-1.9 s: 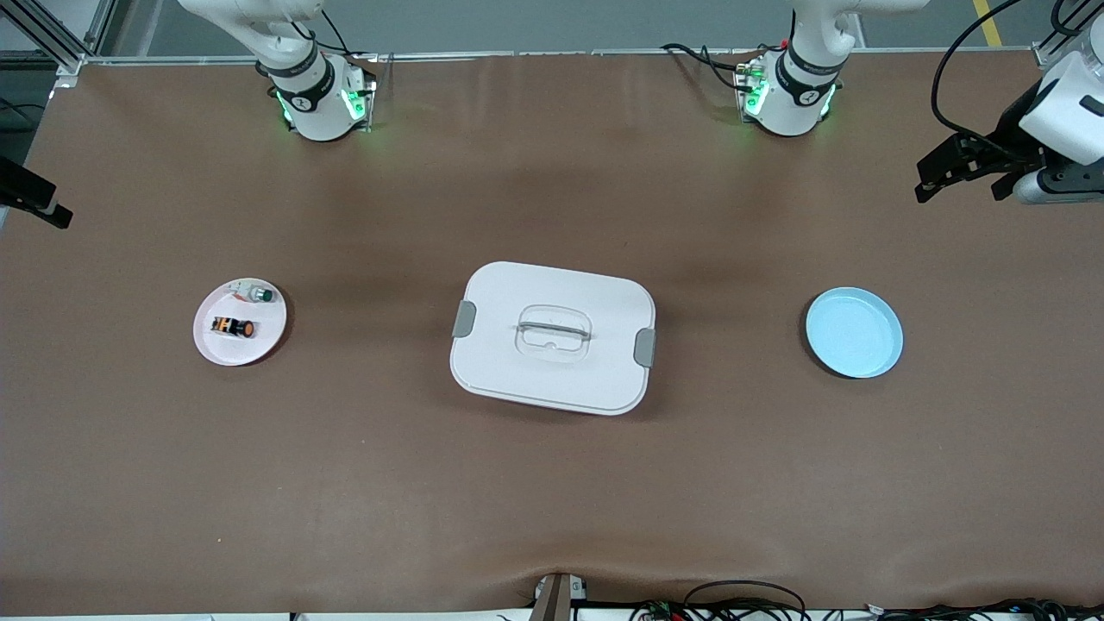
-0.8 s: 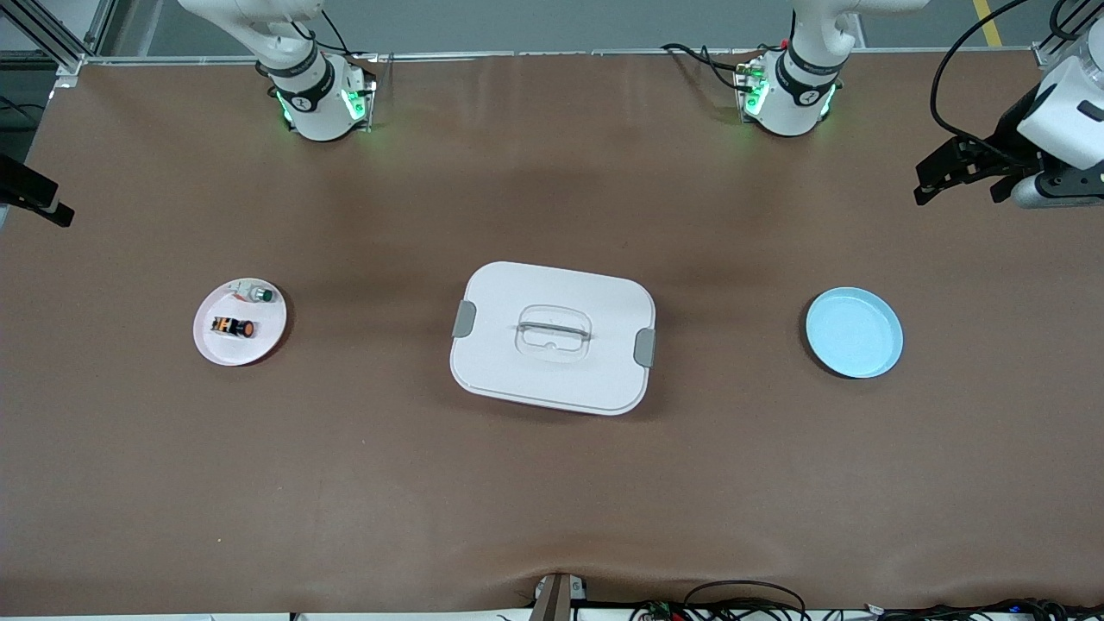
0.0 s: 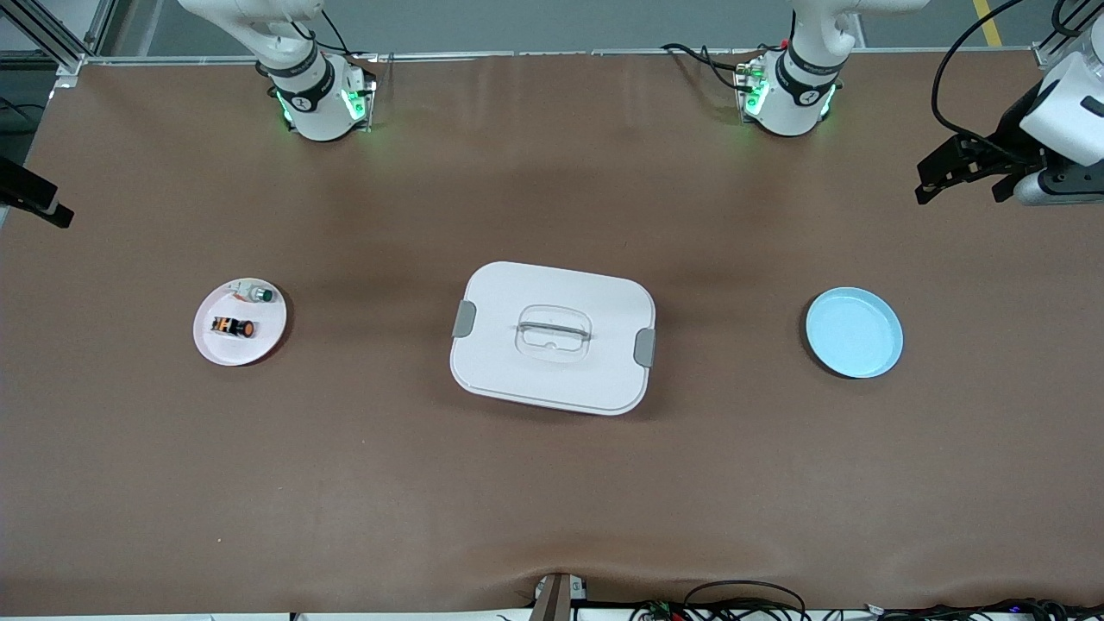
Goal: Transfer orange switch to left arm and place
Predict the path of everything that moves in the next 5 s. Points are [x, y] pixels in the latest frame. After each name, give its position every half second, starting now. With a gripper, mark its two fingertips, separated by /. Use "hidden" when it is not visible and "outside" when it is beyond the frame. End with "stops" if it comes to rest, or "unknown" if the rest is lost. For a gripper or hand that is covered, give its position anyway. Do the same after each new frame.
robot's right gripper: outside/[68, 221] [3, 215]/[75, 221] [1, 216]/[74, 219] outside/[72, 219] outside/[71, 219] outside/[50, 221] outside/[15, 224] [2, 251]/[63, 263] [42, 283]/[98, 295] [100, 306]/[149, 317] [130, 314]/[176, 325]

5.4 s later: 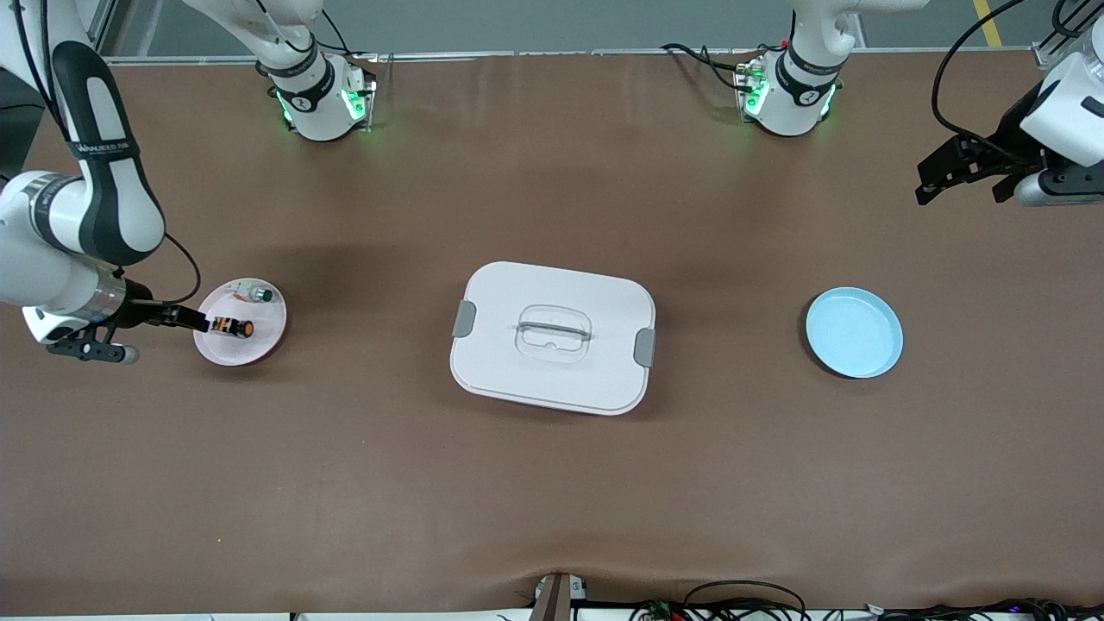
orange and black switch: [233, 326] [233, 326] [233, 326] [233, 326] [233, 326] [233, 326] [233, 326] [233, 326] [233, 326] [238, 326] [270, 327]
robot's right gripper: [159, 320]/[203, 326] [177, 322]/[220, 327] [189, 325]/[231, 329] [196, 325]/[238, 329] [204, 325]/[244, 329] [204, 325]/[245, 329] [207, 324]/[247, 327] [210, 323]/[250, 327] [214, 323]/[251, 327] [228, 320]/[256, 324] [238, 317]/[265, 327]

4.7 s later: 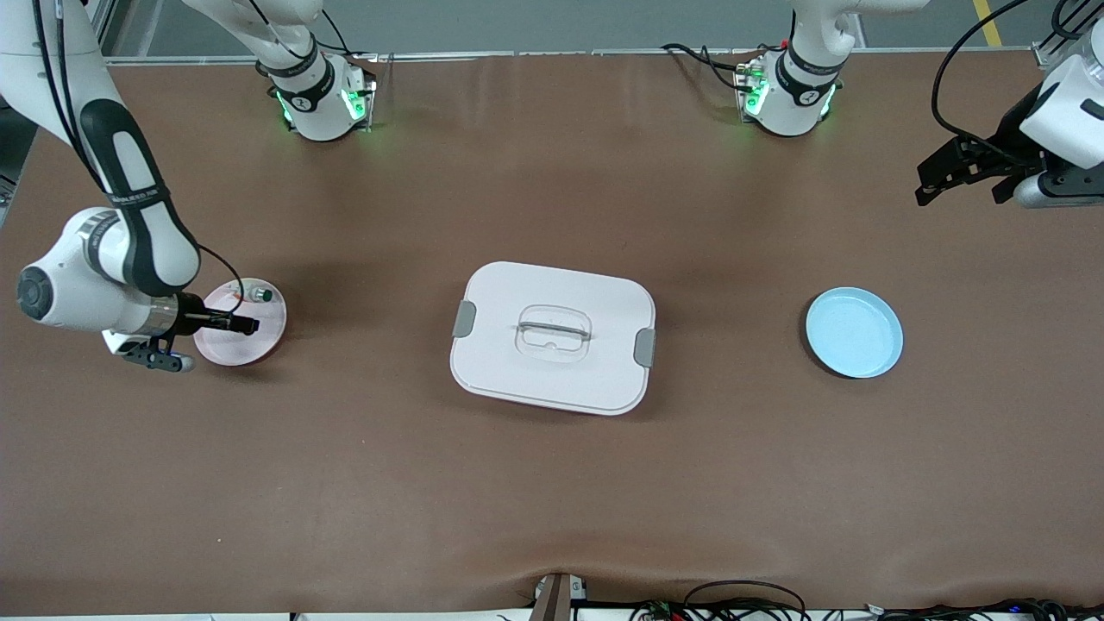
orange and black switch: [240, 326] [288, 328] [337, 329] [406, 314] [480, 296] [561, 290] [604, 284] [627, 277] [643, 274] [648, 273] [653, 270]
robot's left gripper: [921, 200]/[991, 198] [921, 200]/[991, 198] [921, 200]/[991, 198] [922, 200]/[992, 198] [908, 196]/[975, 197] [865, 165]/[925, 179] [799, 156]/[844, 181] [733, 186]/[773, 220] [702, 221]/[737, 258] [673, 247]/[710, 284] [657, 268]/[696, 304]
robot's right gripper: [226, 318]/[253, 324] [260, 312]/[285, 326] [328, 310]/[353, 334] [412, 291]/[432, 325] [489, 281]/[501, 321] [574, 276]/[580, 321] [637, 254]/[637, 300] [652, 253]/[650, 299] [658, 259]/[654, 306] [665, 256]/[660, 303] [670, 252]/[664, 298]

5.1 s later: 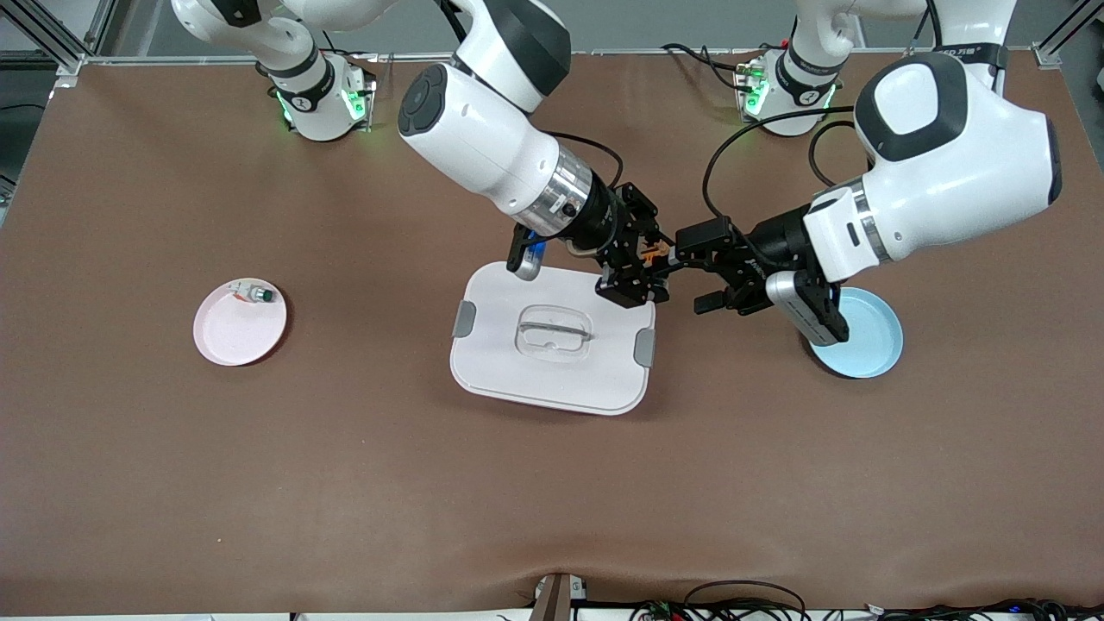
orange and black switch: [654, 269] [654, 269] [654, 269] [654, 271] [654, 275] [654, 277] [654, 279] [659, 283] [708, 284] [784, 257] [875, 227]
robot's left gripper: [654, 270]/[692, 305] [651, 273]/[689, 311] [648, 272]/[686, 309] [644, 271]/[681, 307] [637, 277]/[656, 296] [638, 279]/[656, 297] [639, 281]/[656, 297] [644, 279]/[661, 295] [698, 280]/[715, 297] [772, 253]/[791, 270] [865, 226]/[885, 240]
robot's right gripper: [670, 252]/[664, 298] [671, 252]/[665, 298] [670, 253]/[664, 299] [670, 253]/[663, 299] [670, 257]/[663, 303] [670, 258]/[663, 304] [668, 251]/[660, 309] [656, 252]/[650, 313] [605, 253]/[610, 312] [535, 257]/[558, 310] [432, 253]/[473, 296]

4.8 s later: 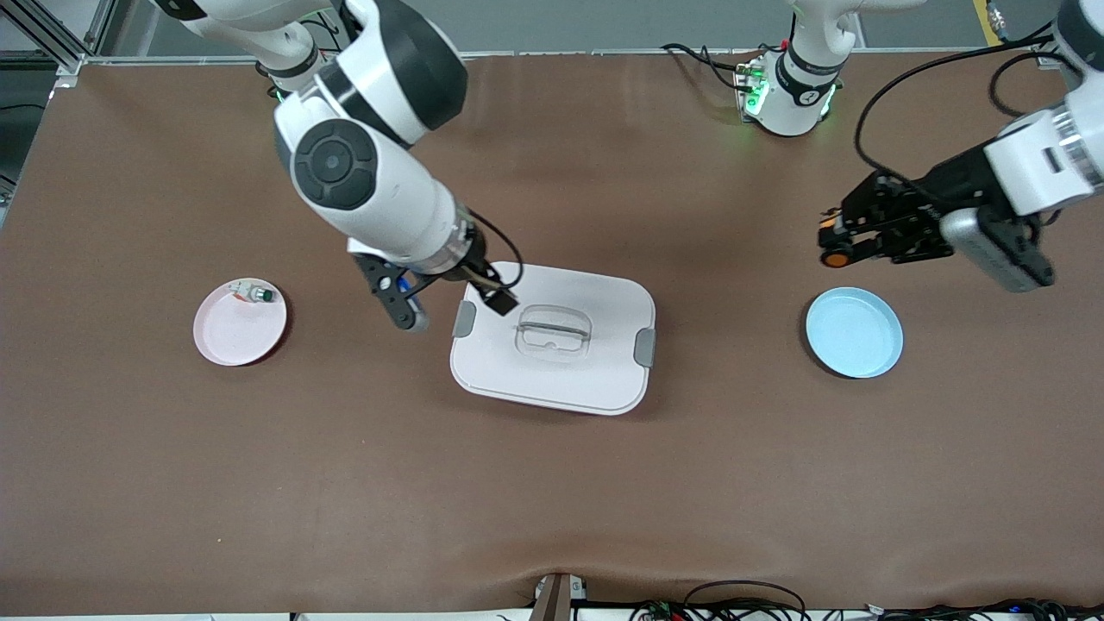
orange and black switch: [833, 242] [958, 199] [967, 205] [974, 212] [935, 254] [894, 298] [871, 314] [859, 321] stops
robot's left gripper: [821, 241]/[841, 257] [945, 209]/[969, 213] [983, 203]/[999, 187] [988, 241]/[994, 216] [948, 284]/[949, 259] [909, 316]/[908, 293] [884, 333]/[882, 312] [874, 337]/[872, 317] [872, 339]/[870, 319] [864, 339]/[863, 319] [863, 338]/[862, 319]
robot's right gripper: [475, 251]/[509, 298] [345, 255]/[397, 289] [215, 262]/[278, 278] [127, 267]/[194, 274] [122, 259]/[186, 267] [126, 261]/[190, 265] [111, 255]/[176, 260] [71, 226]/[142, 232] [71, 232]/[142, 237] [62, 233]/[135, 239] [60, 242]/[133, 245]

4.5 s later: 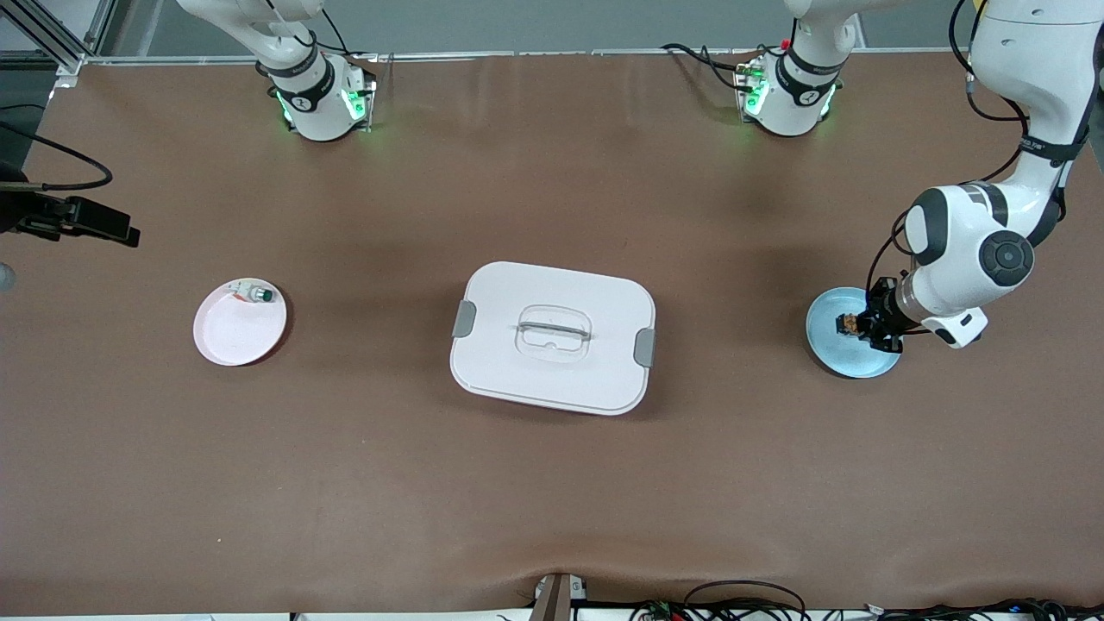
robot's left gripper: [864, 339]/[862, 319] [863, 338]/[862, 319] [866, 338]/[865, 319] [866, 338]/[865, 318] [871, 352]/[869, 309] [872, 355]/[870, 312] [855, 356]/[861, 315] [831, 345]/[863, 319] [821, 329]/[865, 325] [820, 327]/[866, 331] [834, 338]/[884, 342]
robot's right gripper: [63, 233]/[135, 238] [59, 242]/[132, 245] [56, 238]/[129, 239] [44, 238]/[116, 239] [28, 229]/[98, 232] [32, 230]/[102, 234] [34, 229]/[105, 233] [37, 232]/[108, 235] [45, 237]/[117, 239] [41, 236]/[112, 239] [32, 226]/[103, 231]

